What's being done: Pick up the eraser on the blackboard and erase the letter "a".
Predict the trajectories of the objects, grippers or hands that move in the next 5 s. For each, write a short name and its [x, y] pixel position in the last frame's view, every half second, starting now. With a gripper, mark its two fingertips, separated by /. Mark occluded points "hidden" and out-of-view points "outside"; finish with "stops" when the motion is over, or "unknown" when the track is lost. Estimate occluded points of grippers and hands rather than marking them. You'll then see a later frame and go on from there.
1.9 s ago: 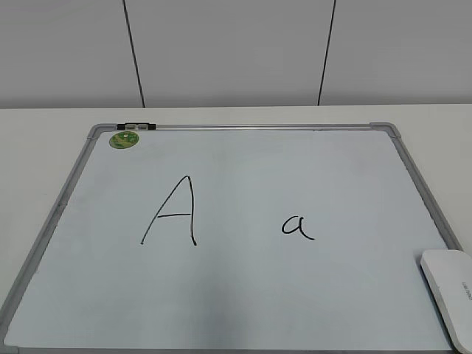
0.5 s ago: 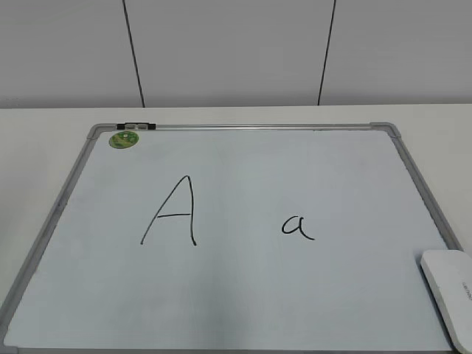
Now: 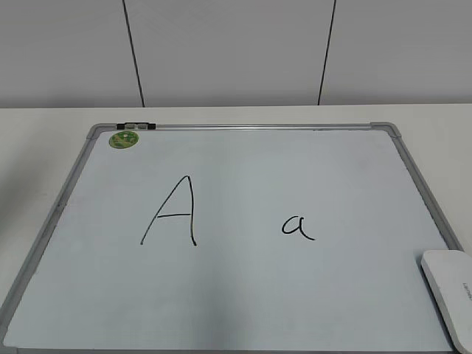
robot's left gripper: outside [0, 142]/[20, 142] [31, 173]/[49, 174] [51, 191]/[67, 190] [54, 199]/[68, 198] [63, 199]/[64, 199] stops
robot's right gripper: outside outside outside outside outside outside outside outside outside [455, 297]/outside [439, 300]/outside

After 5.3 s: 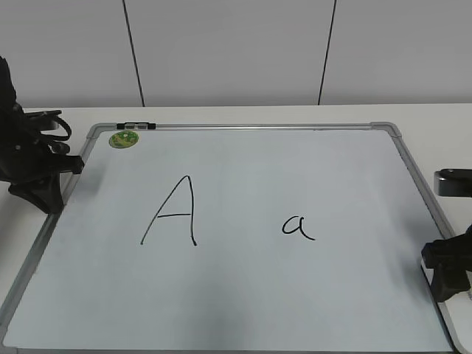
white board eraser: [462, 299] [462, 299] [461, 287] [429, 258] [365, 224] [322, 219] [285, 236] [257, 199] [348, 205] [437, 217] [453, 242]
robot's right gripper: [439, 298]/outside [436, 304]/outside [439, 304]/outside [407, 251]/[449, 247] [328, 219]/[362, 212] [308, 220]/[340, 215] [254, 244]/[286, 232] [232, 199]/[264, 188] [344, 136]/[380, 131] [410, 215]/[452, 210] [433, 243]/outside

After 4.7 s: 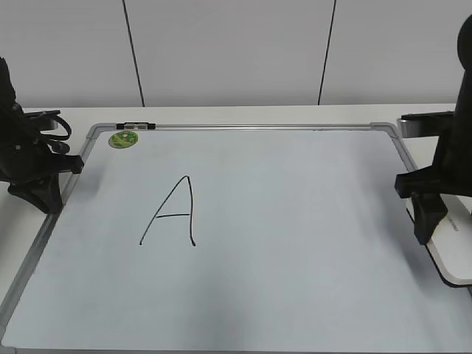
white board eraser: [450, 240] [455, 243] [445, 240] [432, 218] [427, 213] [427, 218] stops
robot's left gripper: [65, 199]/[69, 199] [65, 200]/[70, 199] [65, 200]/[70, 199] [65, 200]/[70, 199] [65, 199]/[70, 199] [65, 199]/[70, 199] [65, 200]/[70, 199] [30, 160]/[70, 158] outside/[34, 113] outside outside
robot's right gripper: [425, 237]/[468, 234] [432, 242]/outside [421, 240]/[462, 240] [400, 213]/[437, 213] [405, 210]/[441, 213] [405, 218]/[441, 220] [400, 211]/[441, 213] [408, 169]/[451, 171] [420, 151]/[466, 158] [421, 175]/outside outside

